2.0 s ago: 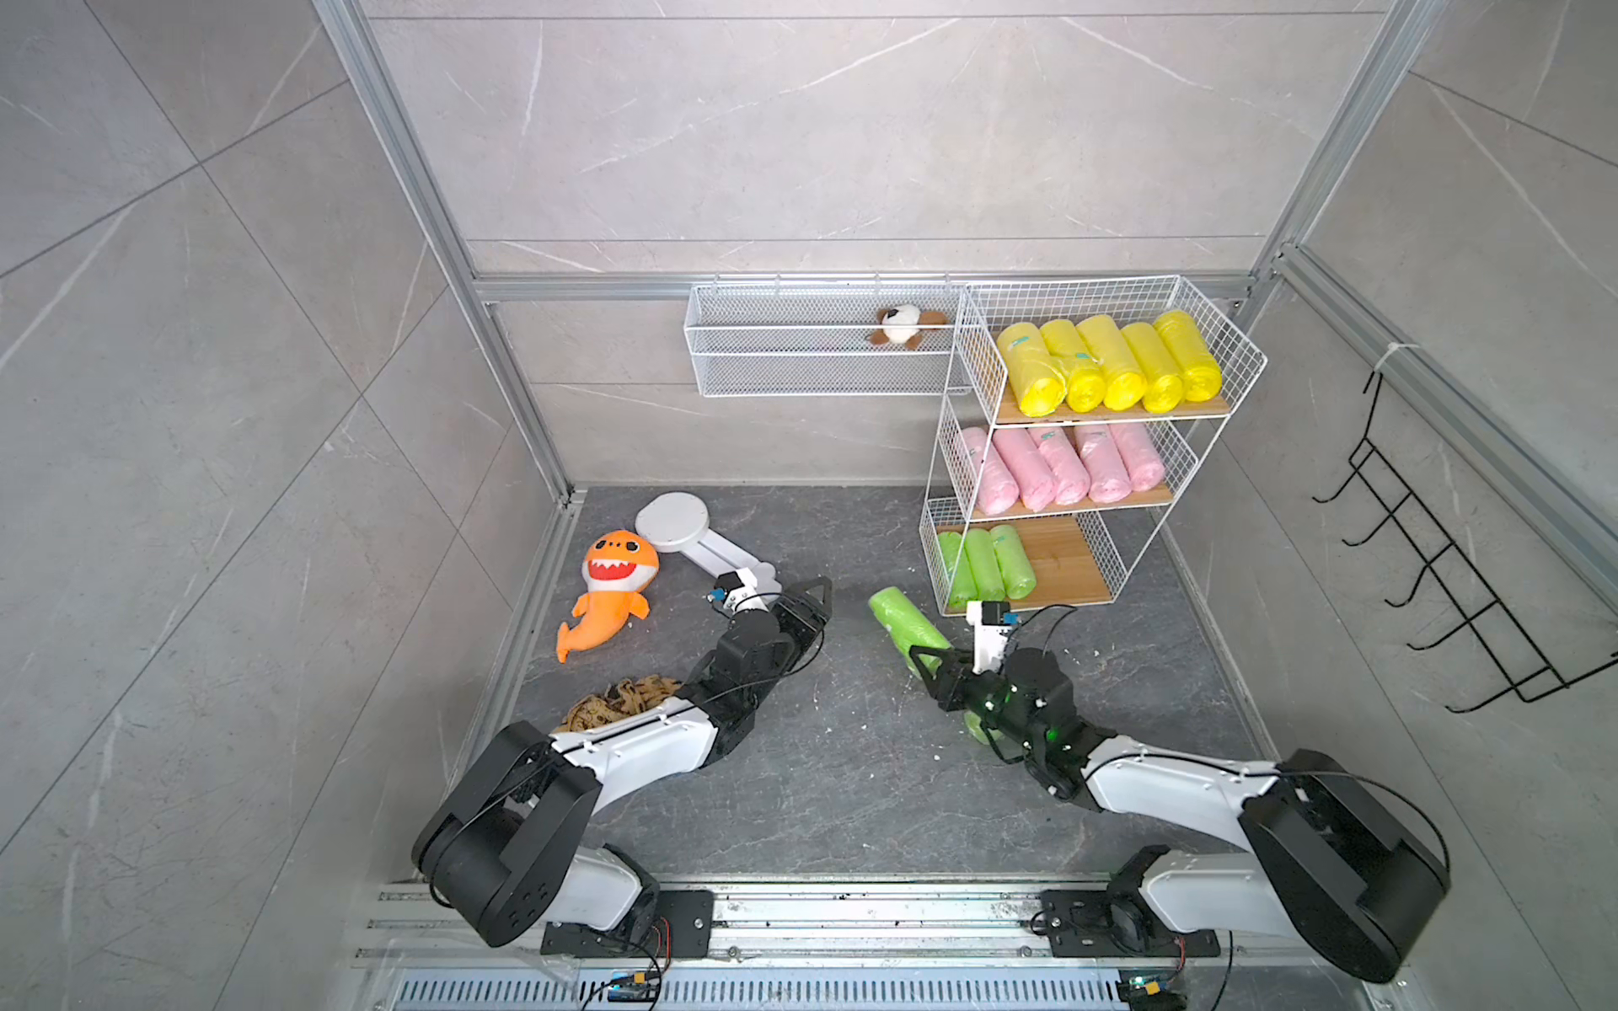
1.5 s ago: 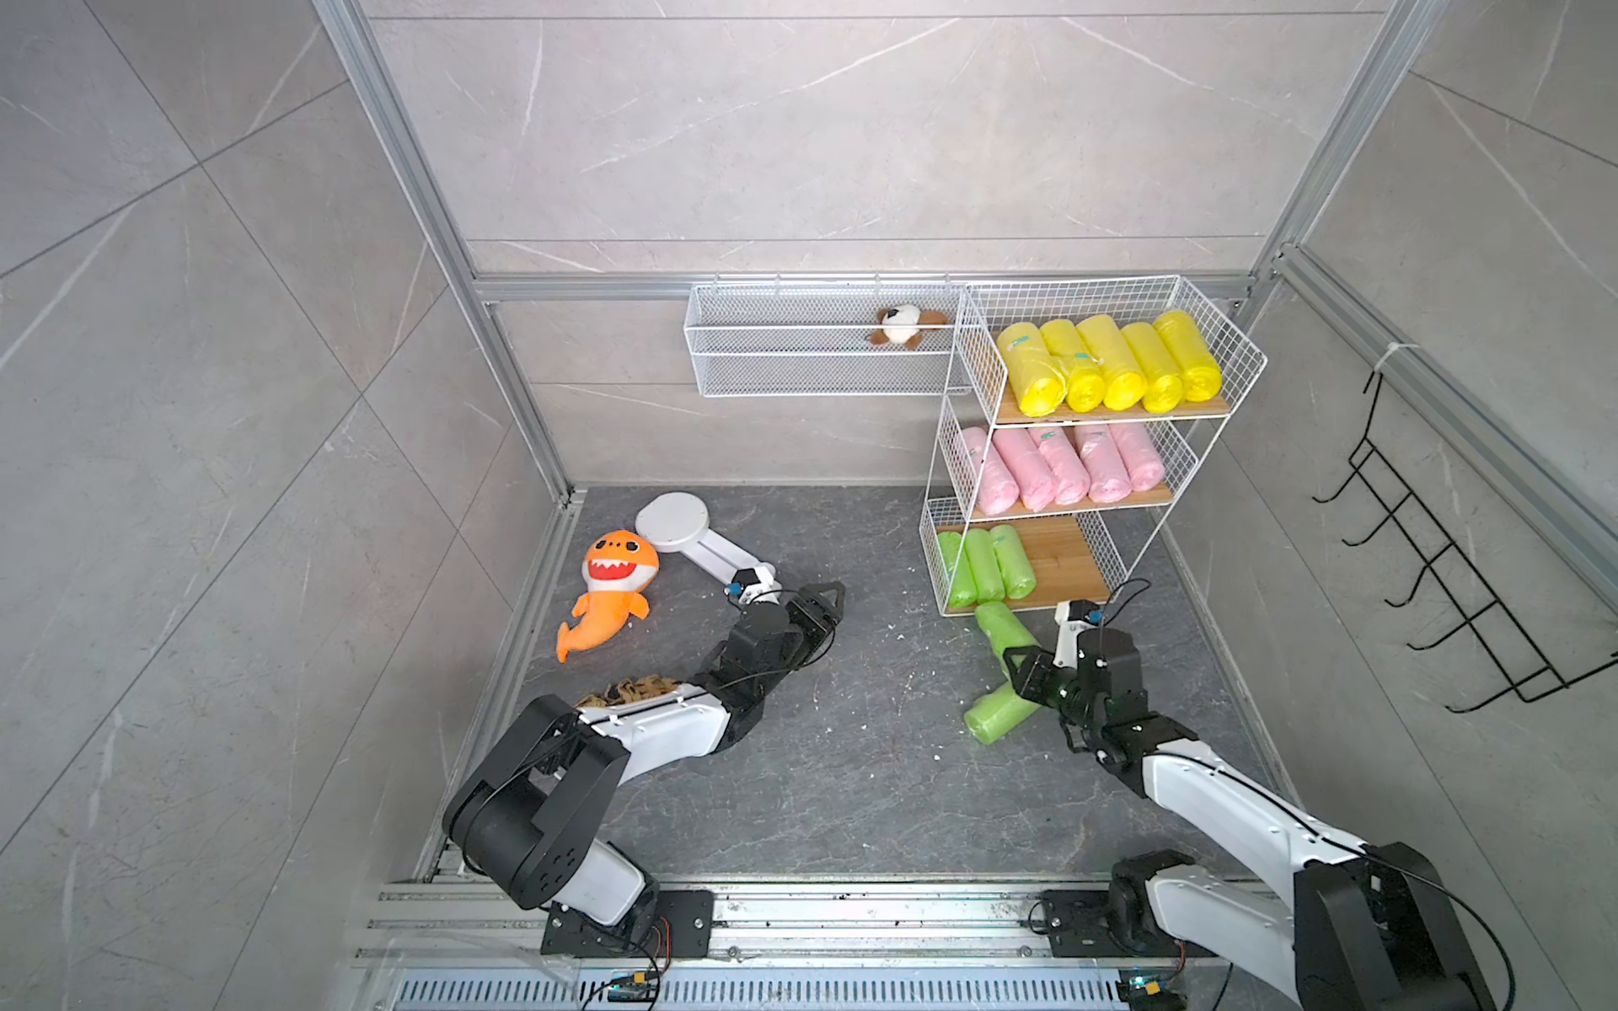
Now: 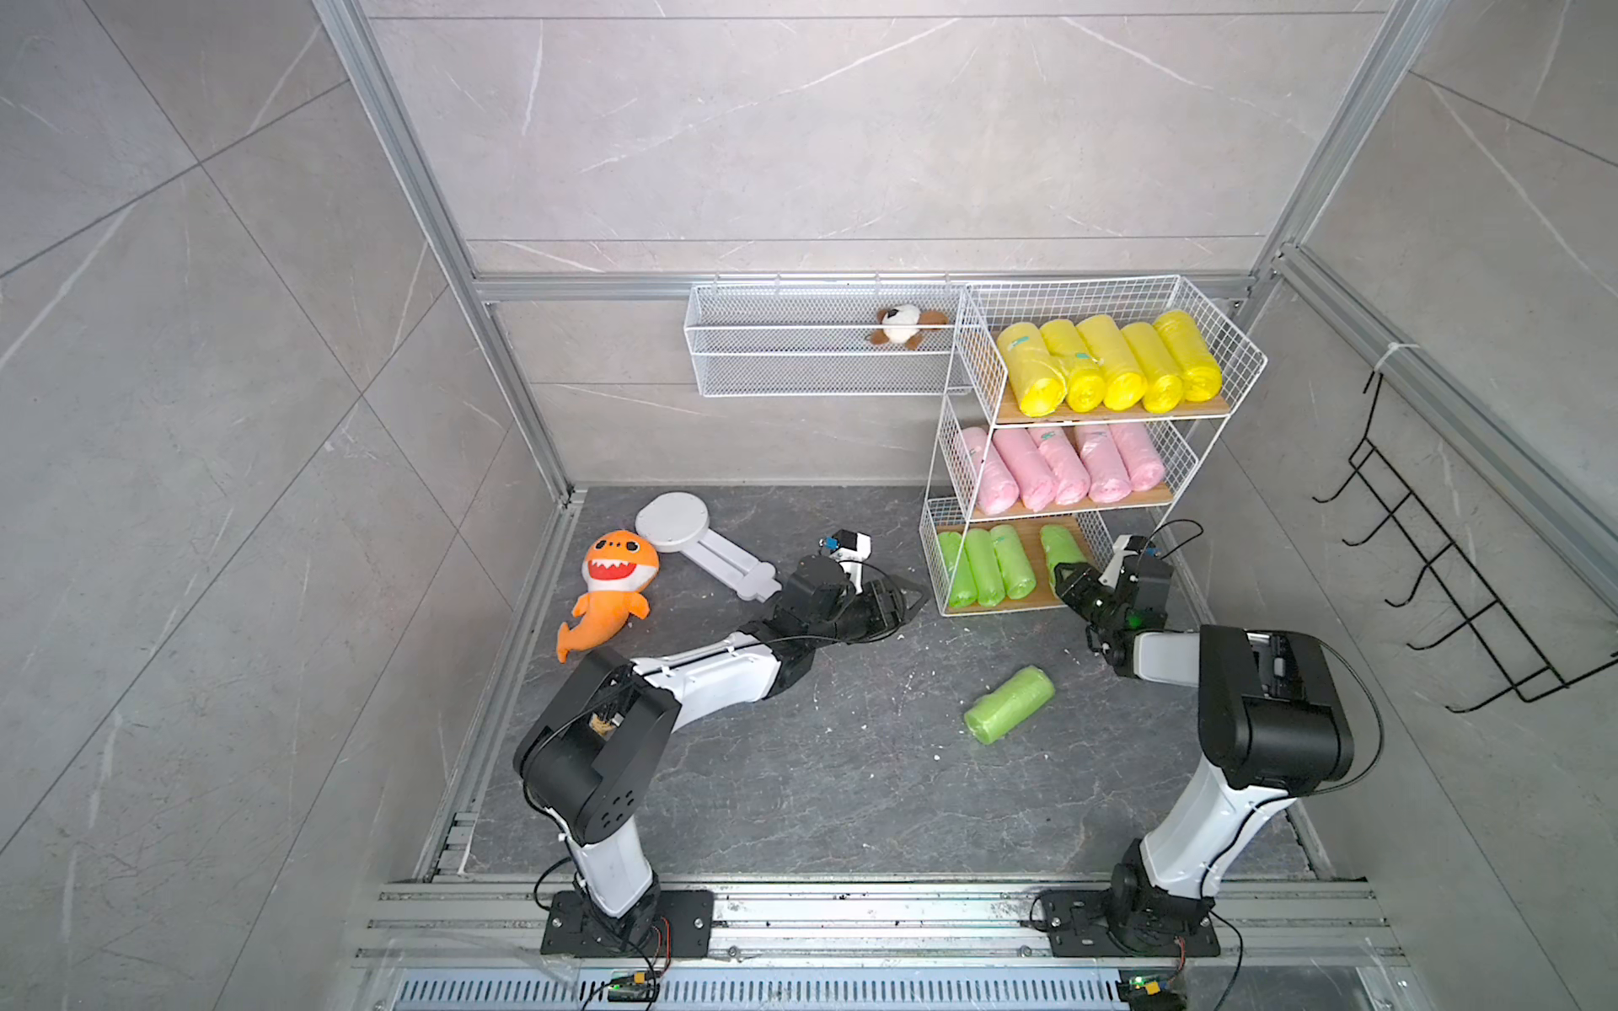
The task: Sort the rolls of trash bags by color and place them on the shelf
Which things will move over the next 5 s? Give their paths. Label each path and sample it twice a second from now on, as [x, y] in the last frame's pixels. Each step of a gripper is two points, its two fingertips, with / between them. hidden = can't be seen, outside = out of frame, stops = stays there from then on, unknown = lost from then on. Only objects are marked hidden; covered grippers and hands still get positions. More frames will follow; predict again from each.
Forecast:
green trash bag roll: [1009, 705] [1009, 705] [1009, 705] [1009, 705] [1009, 705] [1009, 705] [1009, 705] [1001, 703] [951, 698] [941, 693] [926, 661]
robot's right gripper: [1059, 567]/[1069, 576] [1038, 561]/[1050, 571] [1030, 560]/[1046, 574] [1034, 555]/[1054, 572] [1054, 545]/[1076, 561] [1045, 612]/[1075, 628] [1008, 691]/[1049, 706] [983, 692]/[1024, 708] [930, 691]/[973, 693] [934, 717]/[958, 716] [920, 684]/[940, 681]

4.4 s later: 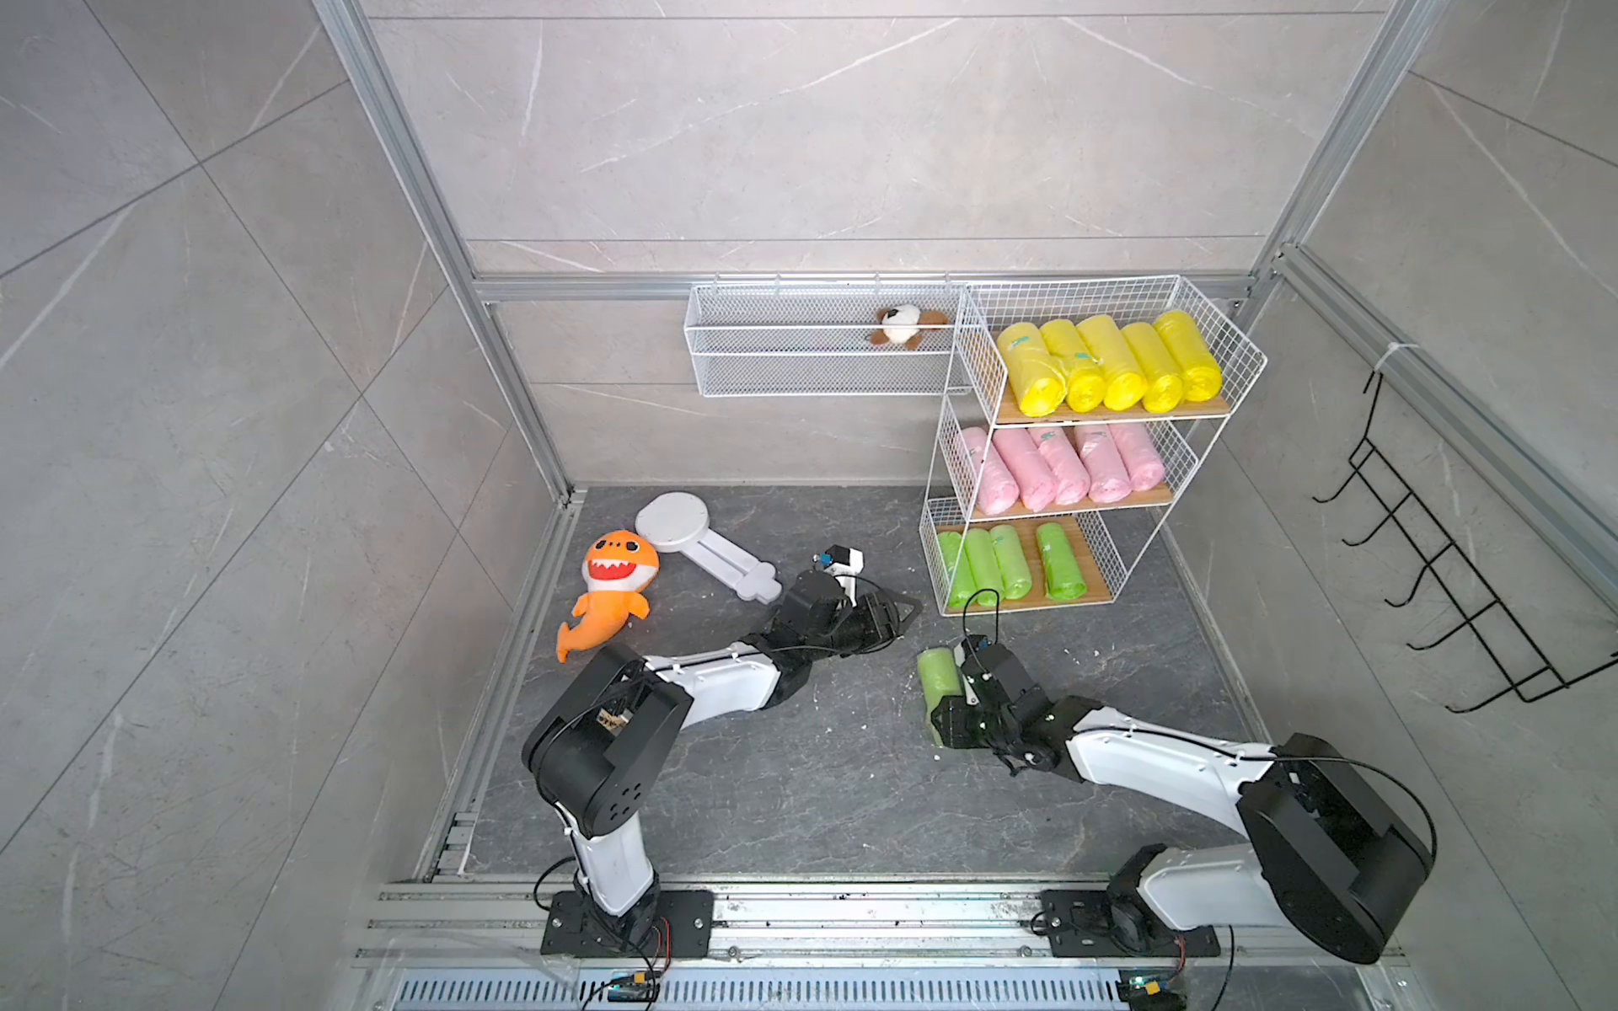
green trash bag roll: [943, 698] [928, 665] [919, 653] [913, 650] [911, 644] [905, 642] [948, 637] [1016, 629] [1055, 610] [1062, 590] [1048, 570]
robot's left gripper: [894, 616]/[919, 605] [890, 627]/[917, 615] [909, 629]/[928, 621] [902, 624]/[914, 616] [891, 614]/[900, 605] [881, 612]/[888, 602] [863, 604]/[880, 581] [836, 599]/[862, 581] [849, 598]/[876, 583] [854, 604]/[881, 589] [856, 608]/[884, 593]
robot's right gripper: [934, 718]/[959, 718] [923, 686]/[943, 683] [909, 684]/[928, 680] [895, 672]/[925, 670] [897, 664]/[924, 661] [901, 659]/[920, 656] [940, 644]/[953, 643] [1020, 644]/[1039, 648] [1053, 622]/[1072, 629] [1055, 595]/[1073, 604] [1042, 571]/[1059, 580]

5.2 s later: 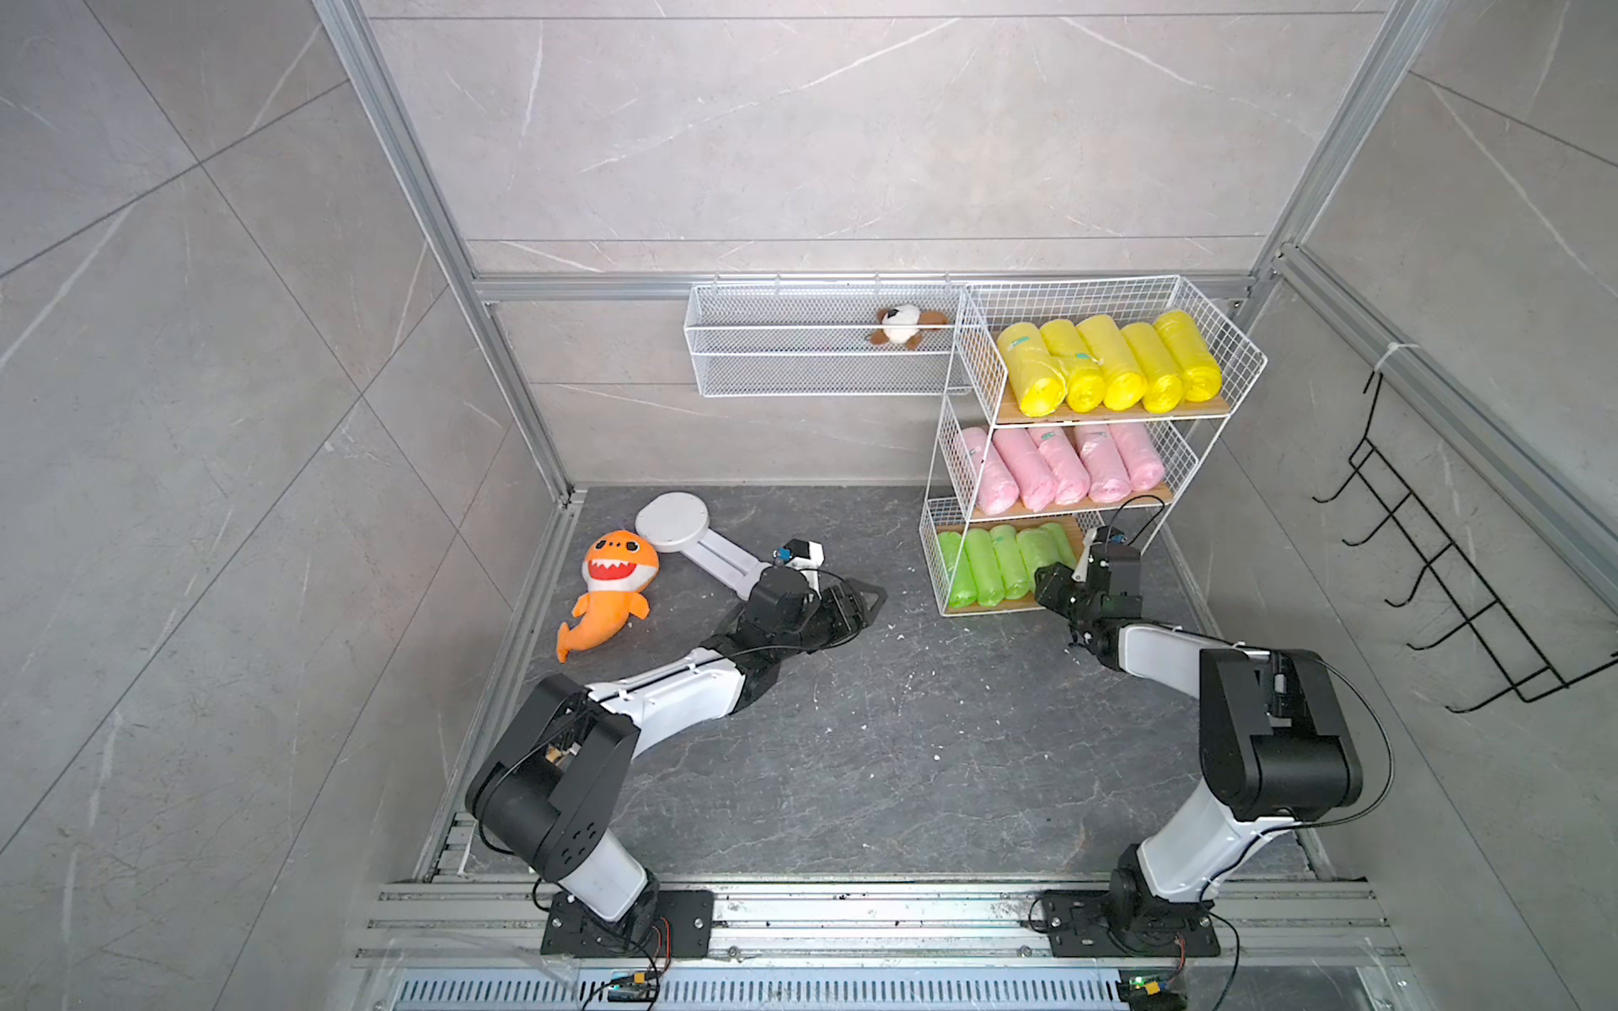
robot's left gripper: [856, 608]/[884, 593] [856, 608]/[884, 593] [856, 608]/[884, 593] [858, 610]/[885, 596] [859, 612]/[886, 597] [859, 613]/[886, 599] [860, 615]/[886, 601] [860, 615]/[887, 601] [839, 617]/[872, 605] [722, 583]/[779, 569] [611, 613]/[671, 589]
robot's right gripper: [1040, 573]/[1056, 581] [1044, 561]/[1061, 570] [1036, 567]/[1052, 576] [1036, 563]/[1057, 576] [1036, 562]/[1062, 578] [1038, 572]/[1063, 588] [1025, 592]/[1044, 605] [1040, 570]/[1057, 585] [1066, 569]/[1090, 584] [1062, 596]/[1118, 602] [1073, 620]/[1145, 632]

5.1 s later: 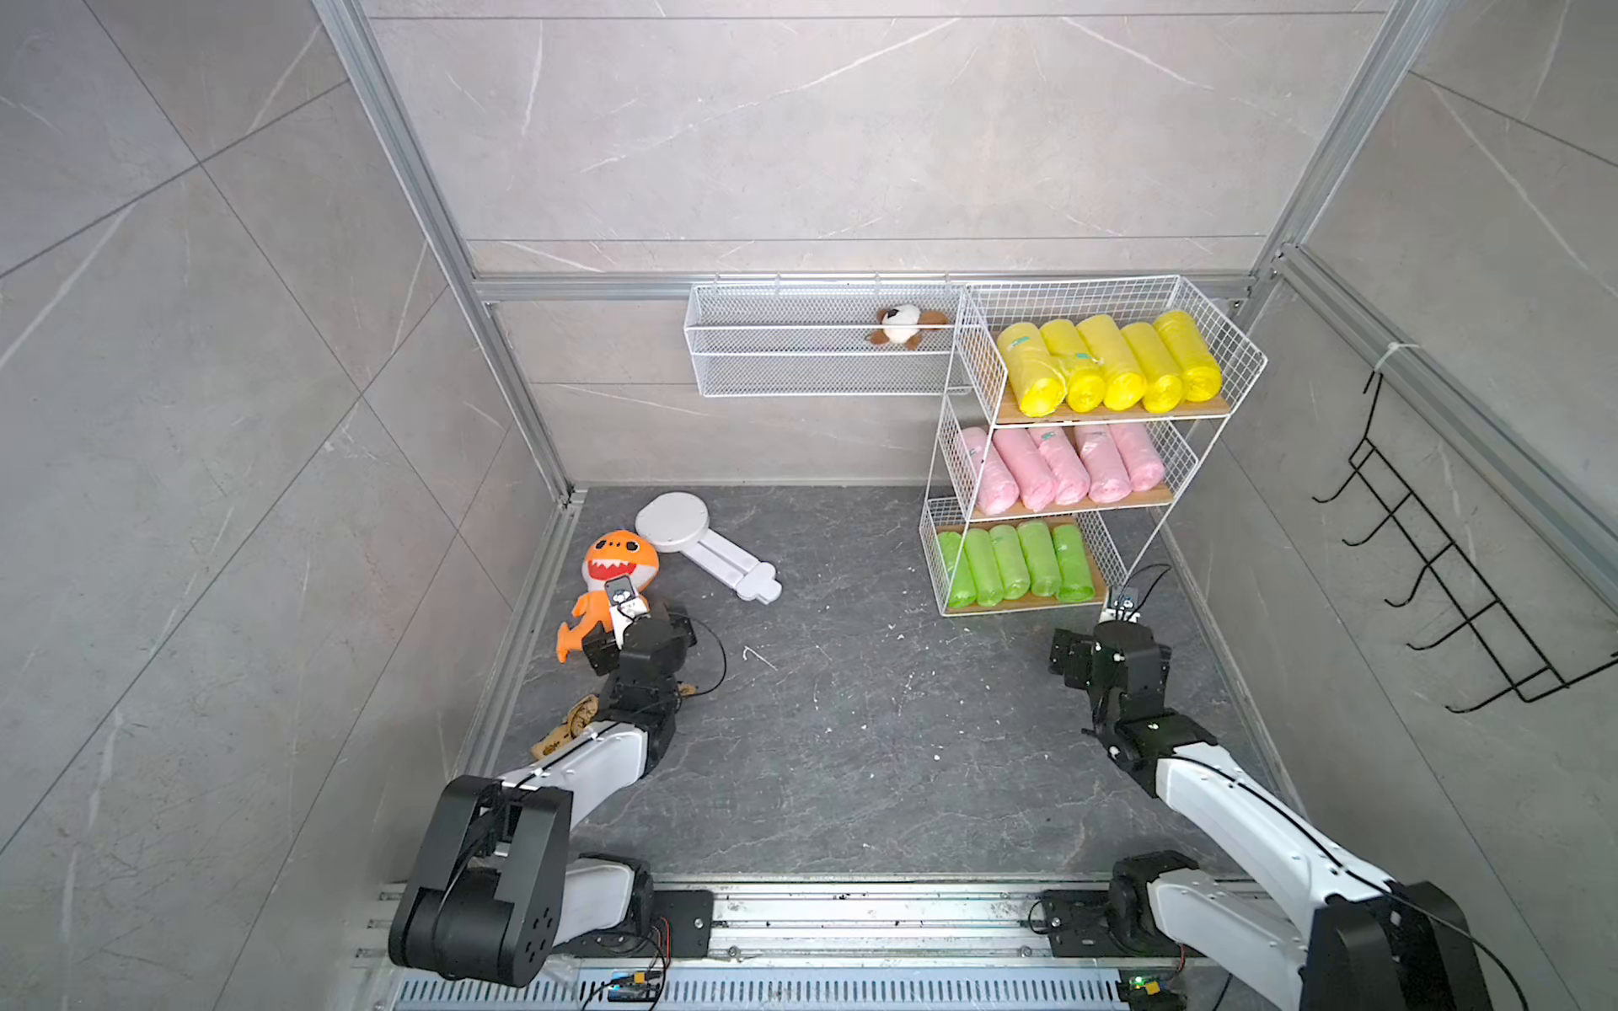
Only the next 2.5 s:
robot's right gripper: [1067, 631]/[1138, 642] [1048, 621]/[1114, 627] [1052, 629]/[1116, 637] [1048, 613]/[1112, 620] stops

